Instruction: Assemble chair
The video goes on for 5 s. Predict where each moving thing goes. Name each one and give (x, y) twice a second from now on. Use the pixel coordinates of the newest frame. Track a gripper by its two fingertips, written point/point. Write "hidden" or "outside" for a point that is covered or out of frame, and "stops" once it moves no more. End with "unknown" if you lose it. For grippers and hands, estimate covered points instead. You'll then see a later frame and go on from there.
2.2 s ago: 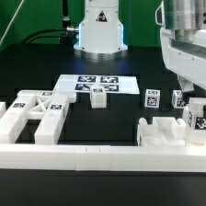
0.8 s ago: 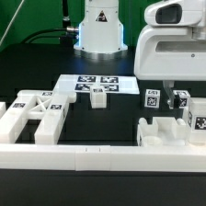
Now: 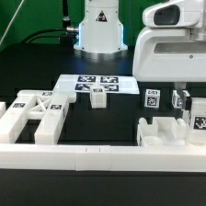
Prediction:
gripper: (192, 109)/outside (192, 108)/outside (193, 107)/outside (186, 105)/outside (180, 108)/outside (178, 112)/outside (189, 112)/outside (188, 111)/outside (187, 111)/(204, 114) (189, 109)/(199, 114) (183, 107)/(204, 117)

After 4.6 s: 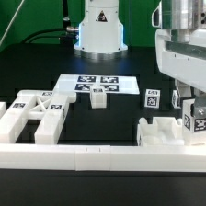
gripper: (188, 109)/(198, 114) (182, 106)/(204, 116) (178, 106)/outside (173, 106)/outside (174, 111)/outside (187, 113)/outside (191, 112)/outside (195, 112)/outside (186, 109)/outside (179, 111)/outside (174, 112)/outside

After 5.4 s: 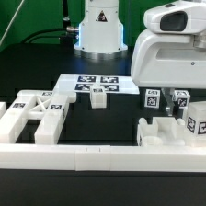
white chair seat: (173, 137) (170, 136) (171, 136) (172, 136) (172, 136) (172, 136) (172, 136) (171, 136) (168, 134) (165, 134) (166, 135)
white tagged chair leg: (198, 126) (196, 125) (196, 125) (197, 125) (197, 125) (197, 125) (197, 125) (198, 125) (194, 125) (189, 124) (190, 125)
gripper: (176, 114)/outside (187, 114)/outside (191, 112)/outside (197, 111)/outside (189, 108)/outside (180, 111)/outside (178, 112)/outside (186, 114)/outside (188, 113)/outside (180, 111)/(200, 116) (153, 80)/(198, 82)

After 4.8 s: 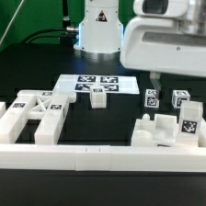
gripper: (170, 101)/(204, 106) (147, 76)/(191, 78) (118, 76)/(156, 75) (93, 84)/(130, 83) (77, 92)/(111, 91) (80, 92)/(113, 91) (89, 90)/(120, 87) (83, 89)/(114, 85) (83, 91)/(114, 88) (81, 91)/(111, 91) (81, 89)/(112, 88)

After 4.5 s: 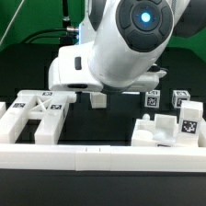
white tagged chair leg: (98, 96) hidden hidden hidden hidden hidden hidden (121, 77) (122, 87) (133, 88) (144, 91)
gripper: (81, 91)/(111, 91) (81, 89)/(112, 88) (82, 92)/(113, 92) (85, 100)/(115, 99) (90, 100)/(108, 99) (94, 96)/(107, 96) (97, 80)/(112, 80) (110, 78)/(126, 80) (114, 82)/(130, 83) (130, 73)/(147, 73) (132, 77)/(150, 77)

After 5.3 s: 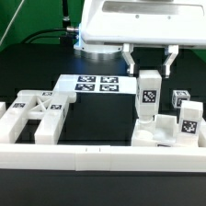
white tagged chair leg: (148, 96) (148, 101) (147, 107) (147, 110) (148, 112) (148, 115) (150, 119) (150, 120) stops
gripper: (140, 74)/(159, 75) (137, 86)/(156, 87) (139, 87)/(157, 88) (139, 88)/(158, 89) (139, 90)/(158, 91) (140, 93)/(159, 94) (142, 99)/(161, 100) (140, 99)/(159, 100) (130, 95)/(172, 97) (126, 82)/(171, 84) (124, 86)/(169, 86)

